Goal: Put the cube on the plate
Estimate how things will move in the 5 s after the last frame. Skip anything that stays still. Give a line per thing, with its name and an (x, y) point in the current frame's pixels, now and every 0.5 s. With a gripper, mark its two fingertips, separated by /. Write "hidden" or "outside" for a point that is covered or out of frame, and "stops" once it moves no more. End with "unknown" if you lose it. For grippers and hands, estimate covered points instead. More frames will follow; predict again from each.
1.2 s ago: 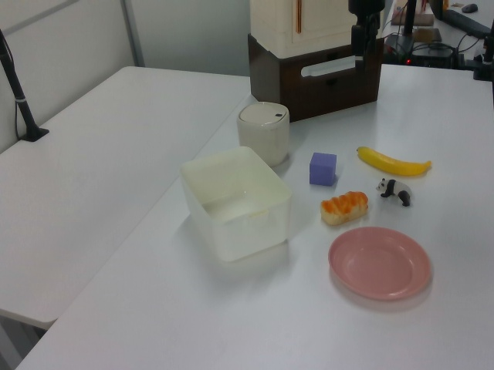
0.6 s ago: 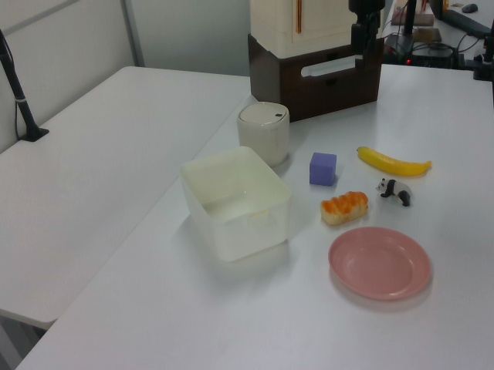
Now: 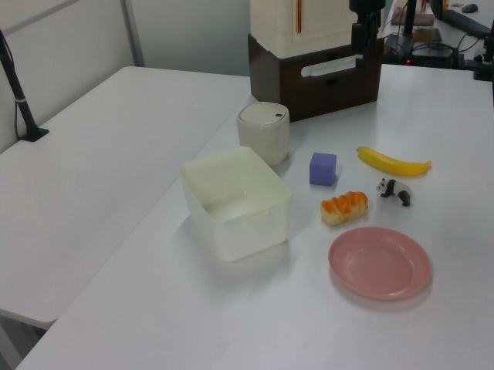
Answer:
purple cube: (323, 169) (323, 169) (323, 169) (323, 169) (323, 169) (323, 164) (330, 165) (348, 204) (370, 244) (381, 251) (381, 251)
gripper: (371, 50)/(360, 66) (367, 61)/(356, 77) (359, 98)/(349, 115) (342, 131)/(334, 149) (329, 153)/(321, 171) (326, 162)/(321, 174) (330, 148)/(326, 160) (342, 187)/(343, 202) (366, 231)/(372, 253) (355, 207)/(360, 237) (335, 111)/(323, 132)

